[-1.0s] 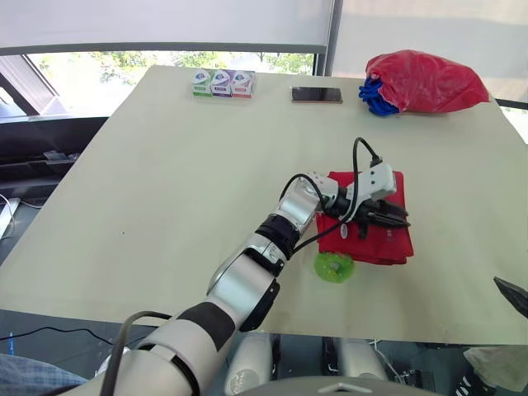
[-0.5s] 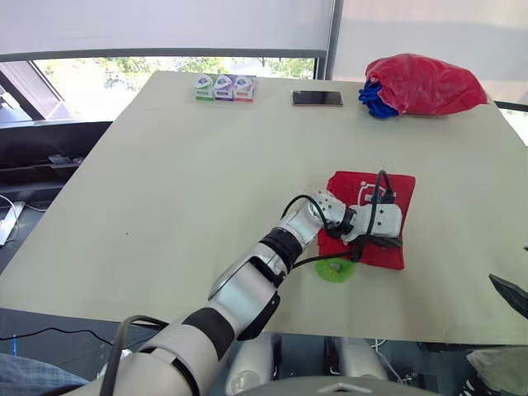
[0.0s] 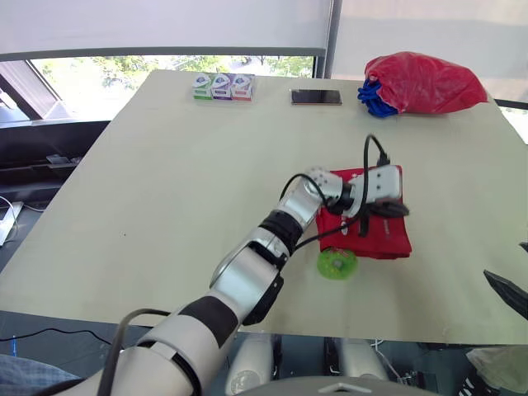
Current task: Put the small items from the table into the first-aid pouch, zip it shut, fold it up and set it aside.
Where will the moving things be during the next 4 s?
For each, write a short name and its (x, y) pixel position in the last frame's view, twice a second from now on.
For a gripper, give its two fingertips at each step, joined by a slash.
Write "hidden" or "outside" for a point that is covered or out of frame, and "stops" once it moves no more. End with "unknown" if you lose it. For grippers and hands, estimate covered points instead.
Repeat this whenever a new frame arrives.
red first-aid pouch: (364, 213) (363, 215) (360, 215) (361, 215) (362, 216) (354, 215) (398, 167) (427, 148) (445, 148)
left gripper: (409, 214)/(408, 210) (400, 205)/(400, 201) (385, 184)/(384, 181) (331, 169)/(328, 151) (276, 222)/(281, 177) (281, 208)/(283, 164) (288, 187)/(285, 145) (285, 181)/(277, 143) (276, 184)/(261, 151)
right gripper: (483, 270)/(519, 243) (480, 269)/(515, 242) (474, 266)/(508, 239) (453, 255)/(483, 229) (398, 232)/(417, 216) (369, 229)/(373, 227) (401, 182)/(404, 179) (417, 169)/(419, 170) (423, 179)/(423, 187)

